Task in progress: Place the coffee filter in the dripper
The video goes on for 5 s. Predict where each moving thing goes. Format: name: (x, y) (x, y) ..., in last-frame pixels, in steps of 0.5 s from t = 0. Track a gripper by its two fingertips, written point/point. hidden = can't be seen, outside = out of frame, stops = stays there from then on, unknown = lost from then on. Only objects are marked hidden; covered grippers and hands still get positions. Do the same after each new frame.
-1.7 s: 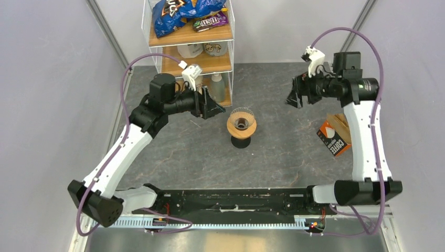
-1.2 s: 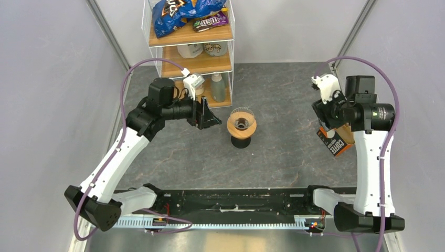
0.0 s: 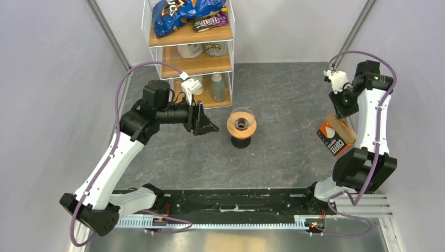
brown paper coffee filter: (339, 127) (339, 127) (339, 127) (339, 127) (339, 127) (339, 127) (339, 127) (339, 127) (339, 127) (339, 122) (335, 110)
robot's right gripper: (338, 118)/(340, 116) (338, 117)/(340, 116) (338, 118)/(341, 117) (339, 118)/(341, 117) (337, 118)/(339, 117) (337, 118)/(339, 117) (336, 120)/(338, 119) (335, 121)/(338, 119) (335, 121)/(338, 120) (337, 121)/(337, 121) (341, 100)/(341, 100)

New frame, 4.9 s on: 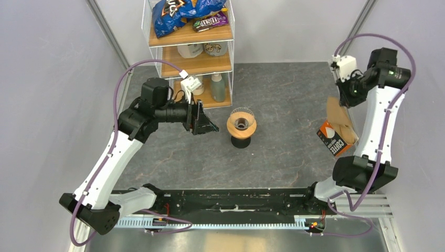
brown paper coffee filter: (337, 113) (308, 106) (278, 129) (272, 141) (267, 142) (256, 148) (254, 147) (255, 148) (257, 146) stops
robot's left gripper: (212, 122)/(219, 128) (213, 117)/(219, 126) (243, 125)/(245, 137) (254, 133)/(256, 147) (263, 135)/(263, 135) (246, 145)/(246, 145) (247, 144)/(247, 144) (248, 145)/(248, 145) (250, 144)/(250, 144) stops
robot's right gripper: (341, 104)/(341, 104) (312, 93)/(312, 93) (283, 124)/(283, 124) (279, 132)/(279, 132) (277, 132)/(277, 129) (277, 139)/(278, 128) (268, 145)/(269, 134) (258, 146)/(258, 138) stops

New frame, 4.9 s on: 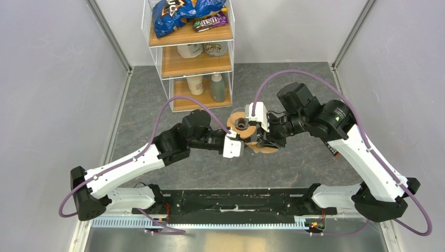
brown paper coffee filter: (260, 146) (261, 142) (261, 137) (258, 127) (257, 137) (256, 146) (254, 146) (258, 141) (257, 124) (252, 120) (251, 124)
robot's left gripper: (251, 144)/(251, 144) (251, 140)/(251, 140) (249, 137)/(249, 137) (245, 122)/(247, 144) (233, 122)/(233, 144) (249, 136)/(247, 156) (251, 148)/(251, 150) (233, 124)/(235, 142) (219, 99)/(226, 124) (244, 134)/(240, 150) (247, 125)/(244, 137)
robot's right gripper: (257, 145)/(257, 141) (264, 139)/(265, 133) (266, 131)/(268, 127) (267, 123)/(267, 123) (267, 127)/(267, 127) (263, 133)/(263, 133) (263, 136)/(263, 136) (267, 132)/(267, 132) (267, 121)/(267, 121) (263, 121)/(263, 121) (260, 124)/(260, 124)

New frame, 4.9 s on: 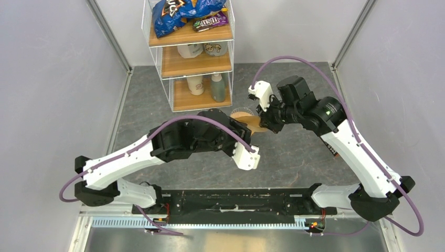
brown paper coffee filter: (251, 123) (254, 129) (252, 136) (252, 139) (253, 136) (251, 127) (252, 129) (251, 133) (248, 126) (235, 96) (242, 120)
robot's left gripper: (247, 125)/(244, 138) (247, 131)/(247, 131) (247, 133)/(247, 133) (247, 134)/(247, 134) (246, 136)/(246, 136) (247, 129)/(242, 144) (248, 129)/(244, 141) (246, 141)/(246, 141) (240, 130)/(240, 130) (239, 97)/(239, 97) (239, 128)/(239, 128)
robot's right gripper: (260, 124)/(260, 124) (260, 125)/(261, 125) (255, 128)/(257, 125) (249, 132)/(255, 122) (251, 128)/(251, 128) (254, 119)/(254, 119) (252, 121)/(252, 121) (254, 119)/(254, 119) (262, 110)/(274, 95) (267, 118)/(280, 101) (253, 107)/(266, 93)

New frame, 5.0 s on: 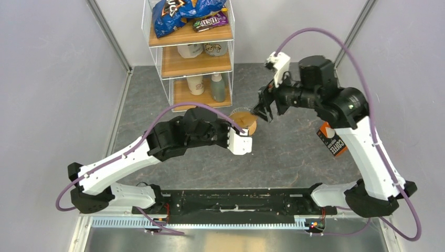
brown paper coffee filter: (243, 122) (241, 120) (241, 123) (242, 122) (241, 118) (243, 113) (249, 102) (249, 103) (245, 110) stops
robot's left gripper: (239, 127)/(239, 127) (241, 126)/(241, 126) (242, 131)/(242, 131) (241, 133)/(241, 133) (240, 135)/(240, 135) (241, 130)/(241, 130) (240, 106)/(237, 124) (226, 91)/(231, 111) (212, 92)/(222, 108) (212, 104)/(221, 119) (212, 106)/(221, 120)
robot's right gripper: (252, 110)/(265, 96) (242, 124)/(251, 107) (244, 117)/(249, 108) (246, 112)/(250, 105) (245, 110)/(251, 101) (253, 99)/(253, 99) (253, 89)/(253, 89) (253, 84)/(253, 84) (260, 82)/(268, 78) (263, 90)/(273, 87) (252, 103)/(258, 99)

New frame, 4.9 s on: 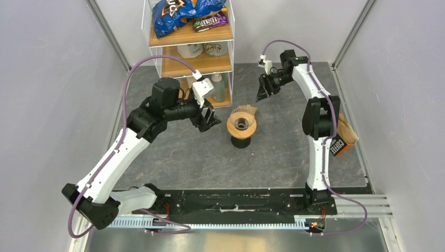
brown paper coffee filter: (244, 113) (247, 112) (259, 105) (258, 91) (246, 103) (242, 112) (241, 117) stops
robot's left gripper: (212, 105)/(221, 120) (212, 107)/(221, 122) (212, 108)/(221, 123) (207, 109)/(217, 124) (203, 107)/(213, 121) (203, 108)/(213, 122) (203, 108)/(213, 122) (203, 108)/(214, 122) (213, 102)/(222, 109) (224, 111)/(234, 111) (224, 116)/(235, 114)
robot's right gripper: (255, 101)/(261, 98) (247, 109)/(249, 107) (257, 104)/(257, 104) (266, 81)/(266, 81) (251, 107)/(251, 107) (243, 112)/(243, 112) (243, 121)/(243, 121) (243, 128)/(244, 120) (254, 100)/(263, 87) (261, 105)/(270, 103) (257, 110)/(265, 110)

